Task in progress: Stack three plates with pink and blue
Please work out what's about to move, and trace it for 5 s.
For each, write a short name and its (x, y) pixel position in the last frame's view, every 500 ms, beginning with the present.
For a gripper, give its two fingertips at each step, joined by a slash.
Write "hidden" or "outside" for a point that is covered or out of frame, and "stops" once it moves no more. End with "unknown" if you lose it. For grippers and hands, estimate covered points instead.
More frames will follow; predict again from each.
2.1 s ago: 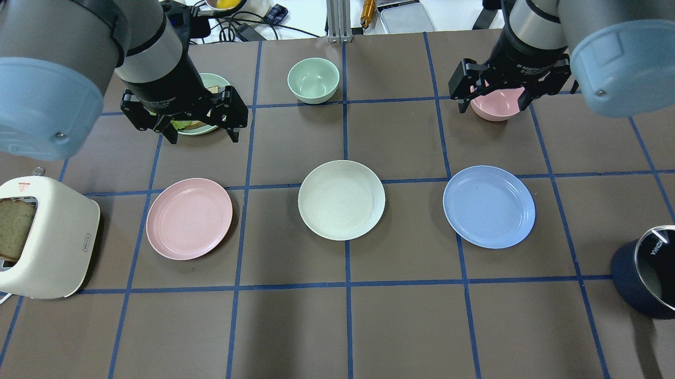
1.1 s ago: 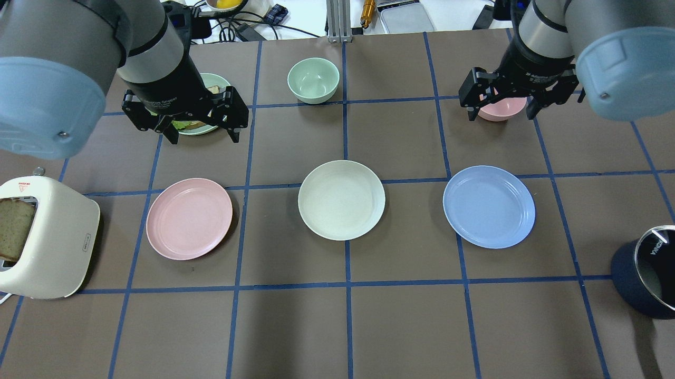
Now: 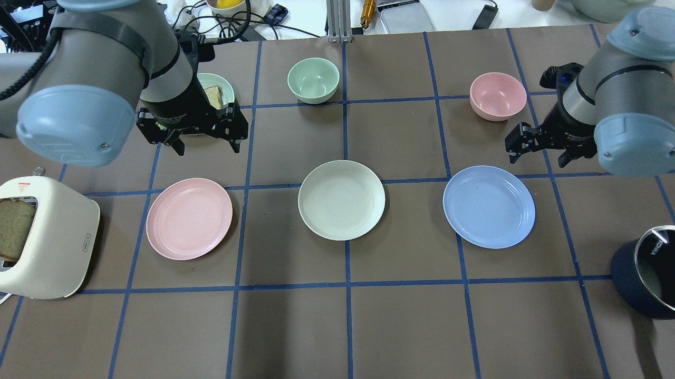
pink plate: (190, 219) (190, 219) (190, 219) (190, 219) (190, 219) (190, 219) (190, 219) (189, 218) (185, 214) (182, 201) (187, 184)
blue plate: (488, 206) (488, 206) (489, 205) (489, 199) (489, 198) (488, 197) (486, 196) (490, 196) (492, 194) (494, 190) (496, 186)
robot's left gripper: (187, 156)/(234, 153) (203, 172)/(241, 169) (205, 180)/(237, 176) (214, 188)/(239, 185) (212, 198)/(236, 195) (215, 202)/(236, 200) (219, 206)/(237, 204) (222, 209)/(235, 207) (227, 208)/(229, 208) (223, 200)/(225, 200) (221, 180)/(222, 180)
robot's right gripper: (515, 163)/(559, 167) (520, 178)/(561, 183) (513, 195)/(549, 199) (520, 201)/(535, 203) (524, 202)/(530, 203) (525, 201)/(528, 202) (527, 198)/(530, 198) (530, 195)/(532, 195) (533, 188)/(535, 188) (535, 184)/(537, 184) (537, 181)/(539, 181)

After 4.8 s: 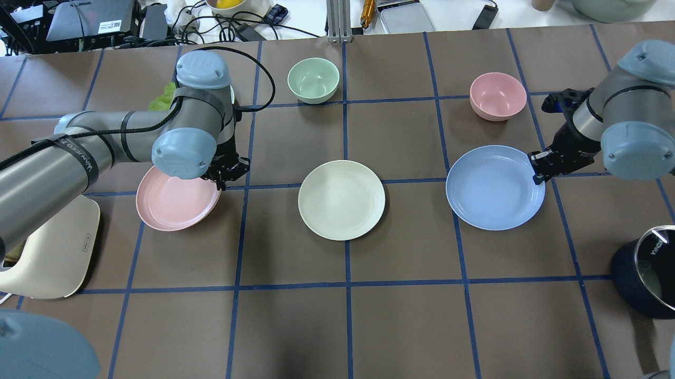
pink plate: (179, 194) (197, 170) (224, 156) (266, 164) (292, 168) (318, 177) (333, 186) (335, 192) (338, 195) stops
robot's left gripper: (221, 189)/(223, 189) (231, 166)/(233, 166) (267, 151)/(269, 151) (309, 159)/(311, 159) (347, 161)/(348, 161) (369, 170)/(371, 170) (370, 181)/(372, 181) (375, 183)/(377, 183) (377, 183)/(378, 183) (376, 184)/(377, 184) (369, 183)/(385, 180)

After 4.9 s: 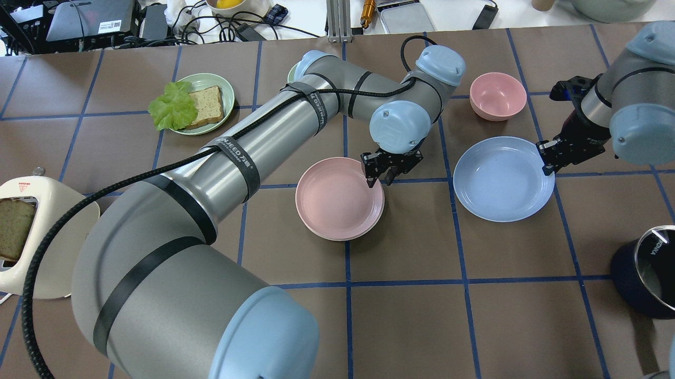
blue plate: (504, 179) (502, 177) (483, 176) (437, 175) (402, 177) (376, 183) (350, 188) (335, 193) (335, 195) stops
robot's left gripper: (370, 184)/(383, 182) (354, 158)/(391, 154) (313, 112)/(357, 112) (257, 102)/(303, 107) (216, 126)/(258, 130) (200, 144)/(244, 147) (213, 163)/(258, 162) (217, 166)/(271, 162) (210, 158)/(264, 152) (200, 149)/(255, 143) (200, 142)/(255, 135)
robot's right gripper: (546, 172)/(548, 172) (546, 172)/(548, 172) (529, 174)/(531, 174) (479, 178)/(481, 178) (434, 179)/(437, 180) (397, 181)/(400, 181) (384, 189)/(387, 190) (373, 195)/(375, 195) (371, 193)/(374, 194) (372, 187)/(383, 189) (389, 148)/(411, 150)

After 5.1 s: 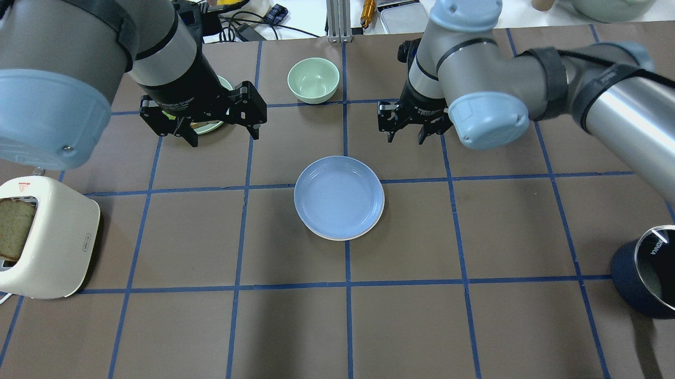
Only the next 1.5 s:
robot's left gripper: (200, 142)/(255, 135) (195, 140)/(251, 133) (181, 139)/(238, 134) (176, 141)/(233, 136)
robot's right gripper: (391, 141)/(416, 143) (401, 110)/(437, 110) (457, 103)/(497, 99) (463, 93)/(517, 88)

